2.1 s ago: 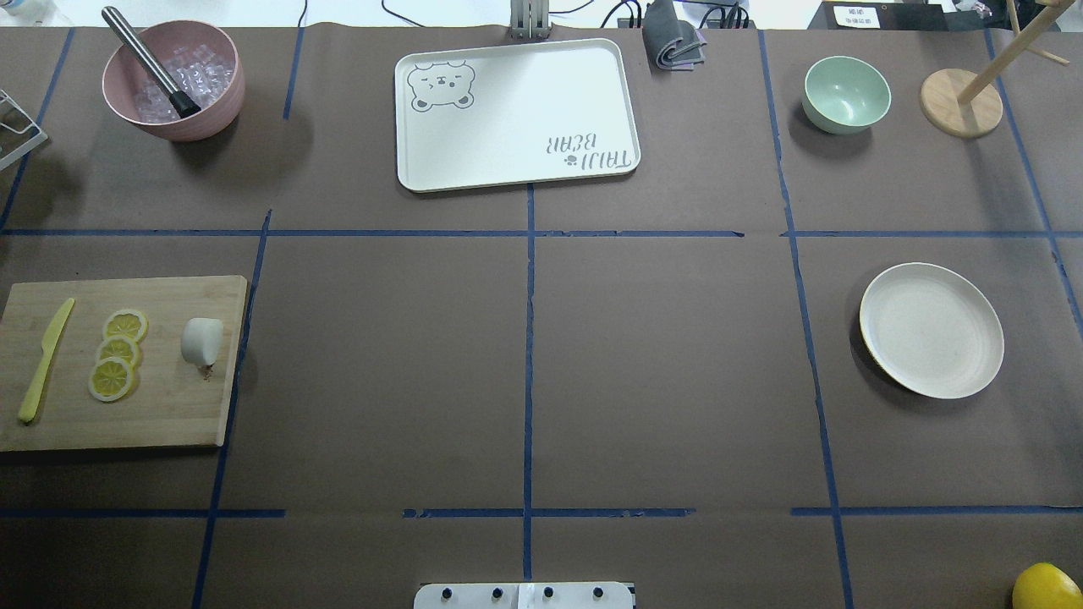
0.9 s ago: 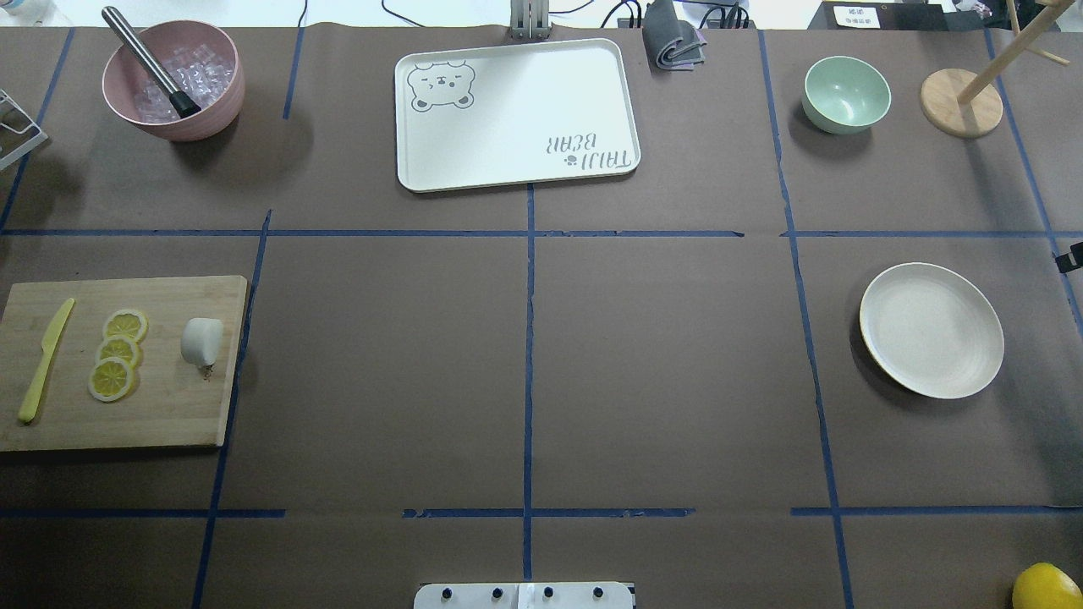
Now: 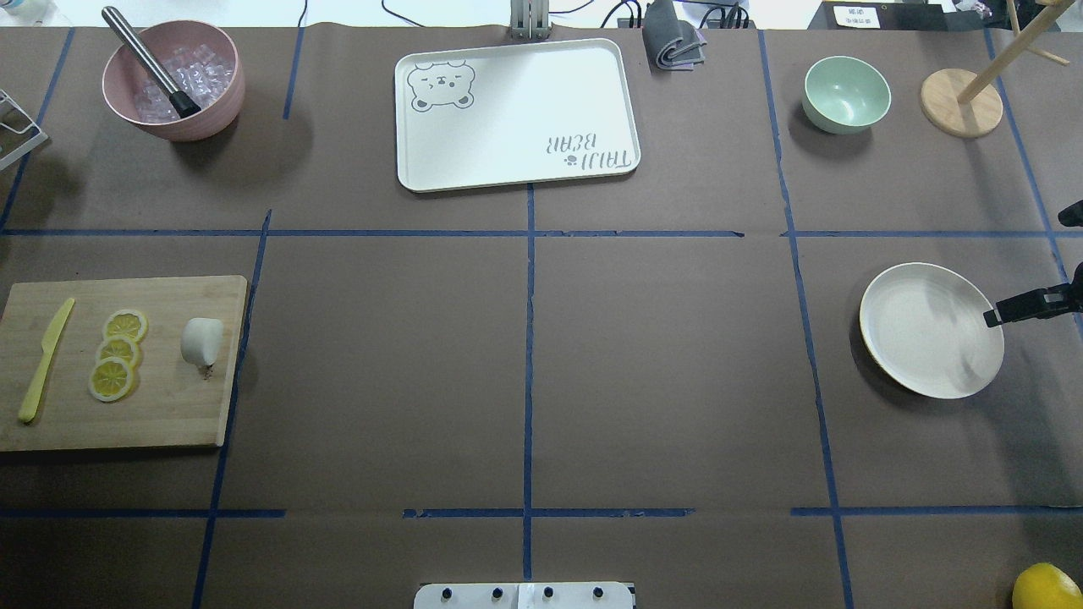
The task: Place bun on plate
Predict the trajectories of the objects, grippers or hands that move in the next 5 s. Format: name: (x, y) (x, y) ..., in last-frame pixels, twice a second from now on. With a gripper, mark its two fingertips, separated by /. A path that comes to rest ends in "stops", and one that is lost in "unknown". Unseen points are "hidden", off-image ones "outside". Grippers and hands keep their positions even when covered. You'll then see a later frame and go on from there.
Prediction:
round white plate: (931, 330) (931, 330) (922, 332) (895, 323) (779, 264) (602, 278) (531, 300) (523, 316) (514, 330) stops
robot's right gripper: (989, 320)/(1041, 312) (980, 338)/(1028, 329) (978, 332)/(995, 329) (959, 313)/(963, 313) (840, 258)/(842, 258) (647, 260)/(650, 261) (585, 311)/(588, 311) (581, 325)/(591, 325) (586, 293)/(638, 297) (723, 204)/(786, 198) (964, 180)/(1025, 154)

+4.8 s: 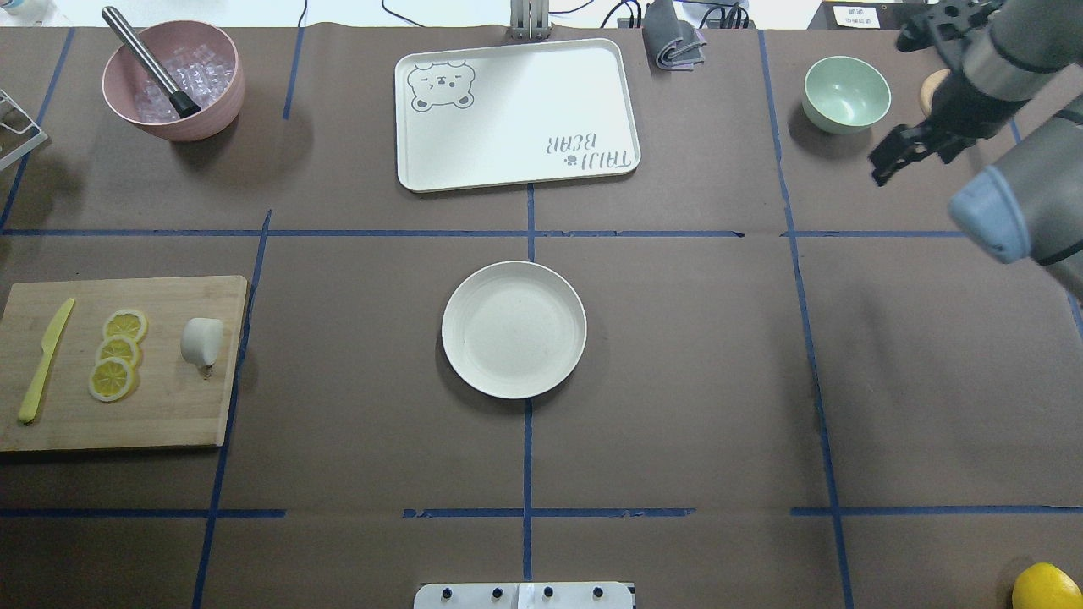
white bun: (201, 342) (201, 342) (201, 342) (201, 342) (201, 342) (201, 342) (201, 342) (201, 342) (206, 341) (281, 333) (356, 326)
robot's left gripper: outside outside outside outside outside/(53, 251) (118, 288)/(179, 297) (179, 324)/(240, 332) (175, 333)/(237, 342) (188, 339)/(223, 344) (205, 336)/(214, 337) (275, 311)/(285, 311)
robot's right gripper: (875, 181)/(937, 161) outside outside outside outside outside stops

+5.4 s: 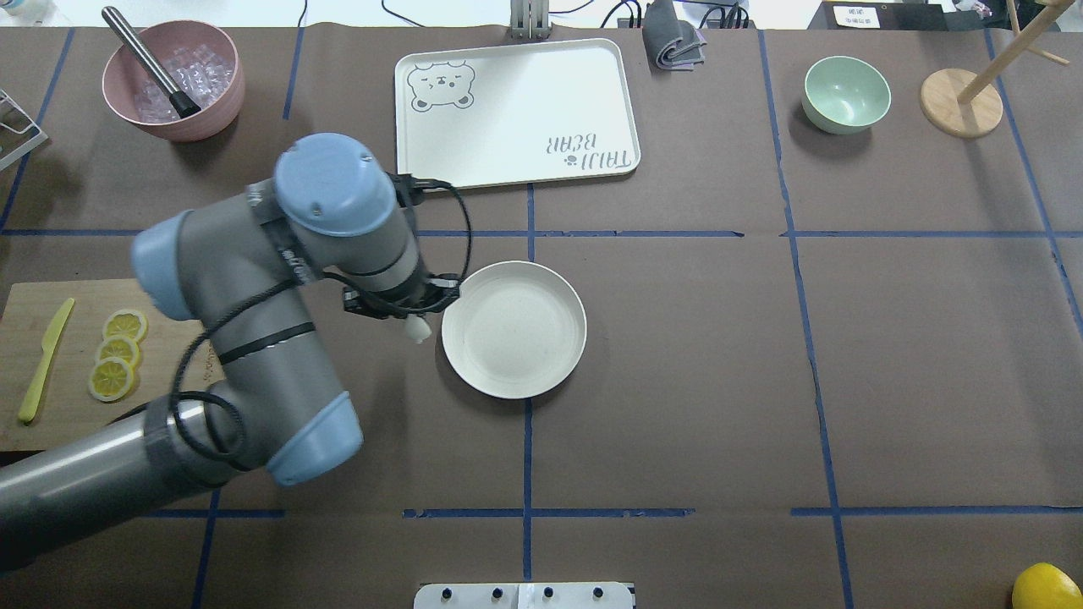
white bun: (415, 320) (478, 329) (523, 335) stops
robot's left gripper: (417, 318)/(427, 316) (521, 332)/(531, 330) (517, 336)/(541, 333) (493, 327)/(555, 319) (359, 285)/(427, 288) (99, 216)/(168, 237) outside outside outside stops

